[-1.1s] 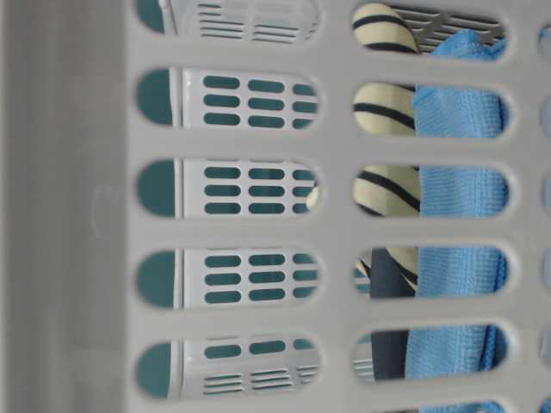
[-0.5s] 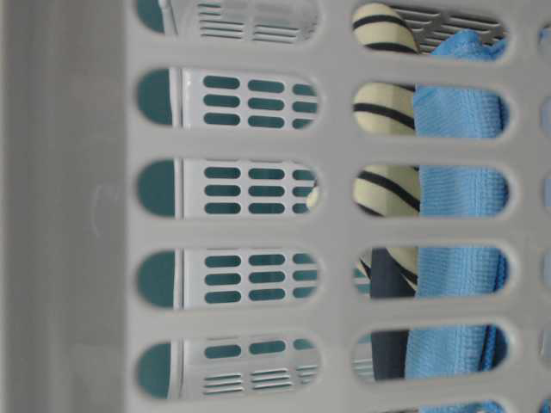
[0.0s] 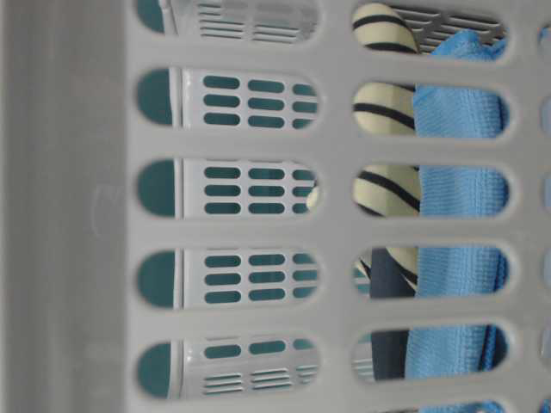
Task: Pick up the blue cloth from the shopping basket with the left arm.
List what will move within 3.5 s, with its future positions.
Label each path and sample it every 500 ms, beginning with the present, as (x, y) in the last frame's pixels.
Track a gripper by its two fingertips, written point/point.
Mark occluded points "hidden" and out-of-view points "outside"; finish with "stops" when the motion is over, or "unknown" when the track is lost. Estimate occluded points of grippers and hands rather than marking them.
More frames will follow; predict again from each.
blue cloth: (461, 224) (462, 224) (456, 228) (439, 234) hidden hidden hidden hidden
black robot gripper: outside (336, 238)/(336, 259) (481, 217)/(479, 237) (441, 222)/(439, 234) outside outside outside outside

